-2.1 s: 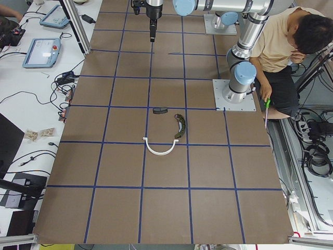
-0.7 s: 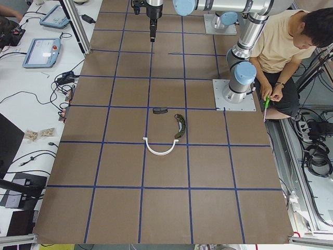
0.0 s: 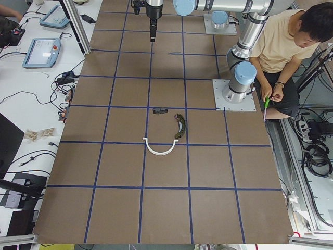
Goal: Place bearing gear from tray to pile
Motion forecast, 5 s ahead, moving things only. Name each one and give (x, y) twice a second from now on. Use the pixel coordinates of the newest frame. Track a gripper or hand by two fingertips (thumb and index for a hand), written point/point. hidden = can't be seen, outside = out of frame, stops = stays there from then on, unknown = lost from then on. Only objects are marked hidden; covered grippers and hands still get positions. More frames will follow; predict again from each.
hand on the left: (268, 97)/(264, 101) (269, 97)/(264, 101) (269, 97)/(264, 101) (268, 97)/(264, 101) (267, 97)/(263, 101) (267, 96)/(262, 101) (270, 94)/(266, 101) (272, 90)/(269, 98) (274, 82)/(272, 88) (284, 70)/(286, 75) (295, 58)/(299, 63)
robot's right gripper: outside outside outside outside outside outside outside outside outside outside (161, 11)/(161, 10)

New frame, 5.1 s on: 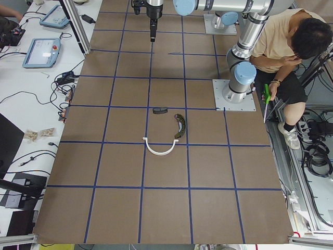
small black bearing gear: hidden (160, 46) (162, 52) (164, 59) (164, 59) (164, 59) (164, 59) (164, 59) (164, 60) (163, 61) (162, 63)
green-handled tool with white shaft: (266, 102) (268, 103) (267, 105) (266, 107) (266, 108) (266, 108) stops
hand on the left: (297, 56)/(301, 60) (293, 67)/(295, 72) (282, 82)/(282, 86) (270, 98)/(268, 101) (270, 100)/(267, 103) (271, 101)/(267, 105) (270, 103)/(265, 107) (269, 105)/(264, 109) (269, 106)/(263, 111) stops
robot's left gripper: (153, 42)/(153, 31) (153, 42)/(153, 31) (153, 42)/(153, 31) (153, 42)/(153, 31) (156, 42)/(157, 32) (161, 51)/(160, 41) (166, 58)/(164, 49) (165, 60)/(164, 52) (166, 61)/(165, 55) (165, 63)/(165, 60) (162, 64)/(162, 62)
robot's right gripper: (160, 17)/(160, 16) (161, 45)/(161, 44) (157, 44)/(159, 40) (160, 11)/(159, 5) outside outside outside outside outside outside outside

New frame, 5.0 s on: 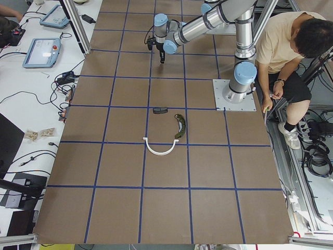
small black bearing gear: (162, 62) (156, 75) (155, 96) (155, 119) (155, 120) stops
small black bearing gear: hidden hidden hidden (165, 21) hidden hidden hidden (164, 53) stops
hand on the right: (274, 95)/(273, 98) (273, 94)/(271, 97) (273, 94)/(271, 97) (273, 94)/(272, 97) (282, 82)/(283, 86) (291, 70)/(294, 74) (300, 57)/(306, 62) stops
robot's left gripper: (163, 63)/(162, 61) (156, 79)/(156, 76) (156, 106)/(156, 104) (155, 120)/(156, 117) (151, 120)/(153, 110) (141, 100)/(145, 89) (145, 72)/(146, 62) (155, 55)/(156, 46) (165, 53)/(165, 45) (165, 55)/(165, 47) (165, 57)/(165, 50)
robot's right gripper: outside outside (169, 2)/(171, 1) (165, 24)/(167, 23) (164, 37)/(165, 37) (158, 35)/(162, 33) (142, 9)/(150, 8) outside outside outside outside

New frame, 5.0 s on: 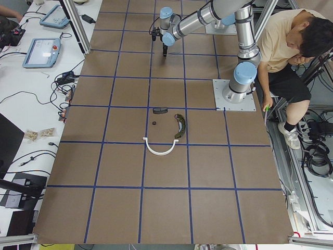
small black bearing gear: (164, 53) (164, 53) (163, 53) (154, 62) (151, 88) (153, 112) (155, 116) (156, 118) stops
hand on the right: (301, 56)/(305, 60) (298, 57)/(299, 61) (295, 59)/(293, 61) (294, 54)/(292, 56) (294, 52)/(290, 54) (293, 52)/(289, 55) (293, 52)/(289, 55) (290, 57)/(286, 60) (283, 70)/(279, 73) (275, 83)/(272, 86) (270, 91)/(267, 94)
second person's hand: (20, 19)/(18, 22) (20, 19)/(18, 22) (20, 19)/(18, 22) (21, 18)/(20, 21) (25, 12)/(26, 12) (30, 7)/(34, 4) (32, 6)/(38, 7) (34, 6)/(40, 8) outside outside outside
robot's left gripper: (165, 57)/(165, 50) (165, 55)/(165, 53) (161, 55)/(161, 53) (152, 65)/(152, 63) (152, 97)/(153, 94) (155, 116)/(156, 113) (156, 119)/(157, 116) (156, 119)/(157, 116) (155, 120)/(157, 114) (145, 113)/(150, 101) (141, 81)/(145, 70)

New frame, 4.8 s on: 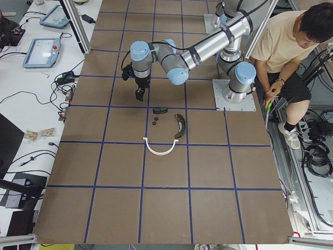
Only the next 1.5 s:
robot's left gripper: (141, 94)/(146, 82) (144, 58)/(148, 48) (155, 40)/(157, 30) (160, 38)/(160, 27)

